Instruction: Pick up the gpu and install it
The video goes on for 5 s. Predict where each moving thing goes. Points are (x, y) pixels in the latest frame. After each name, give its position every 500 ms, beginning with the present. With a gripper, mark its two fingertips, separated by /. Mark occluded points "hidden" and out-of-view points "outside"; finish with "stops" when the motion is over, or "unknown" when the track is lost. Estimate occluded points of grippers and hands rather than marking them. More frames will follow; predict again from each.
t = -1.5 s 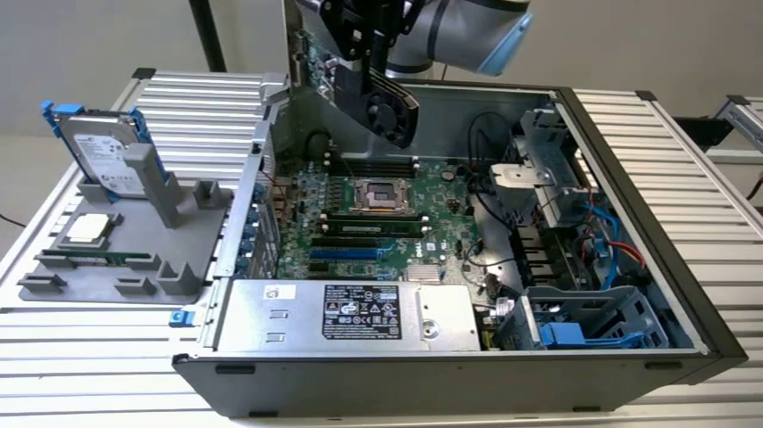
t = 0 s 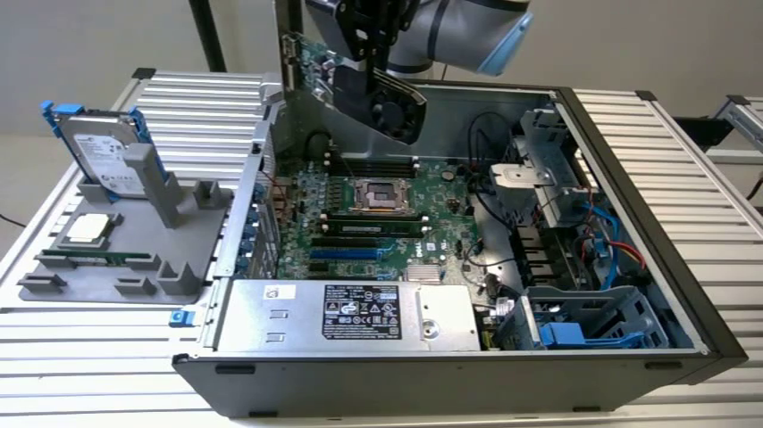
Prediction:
graphics card with black fan: (355, 87) (357, 87) (360, 87) (362, 87) (365, 87) (368, 87) (370, 87) (372, 87) stops
gripper: (365, 87)/(365, 87) (368, 87)/(368, 87) (372, 87)/(372, 87) (375, 86)/(375, 86) (379, 86)/(379, 86) (382, 86)/(382, 86) (385, 86)/(385, 86) (389, 86)/(389, 86) (392, 86)/(392, 86) stops

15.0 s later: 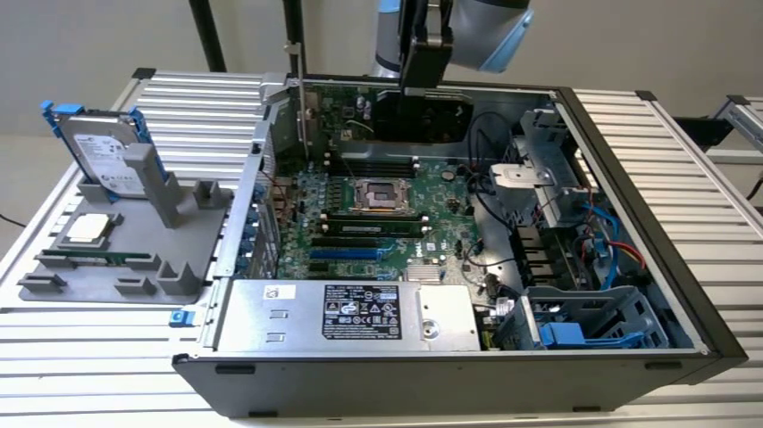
graphics card with black fan: (384, 113) (384, 113) (384, 114) (384, 115) (384, 118) (384, 121) (384, 124) (384, 126) stops
gripper: (406, 108)/(406, 108) (406, 109)/(406, 109) (406, 109)/(406, 109) (406, 110)/(406, 110) (406, 113)/(406, 113) (405, 116)/(405, 116) (405, 119)/(405, 119) (404, 123)/(404, 123) stops

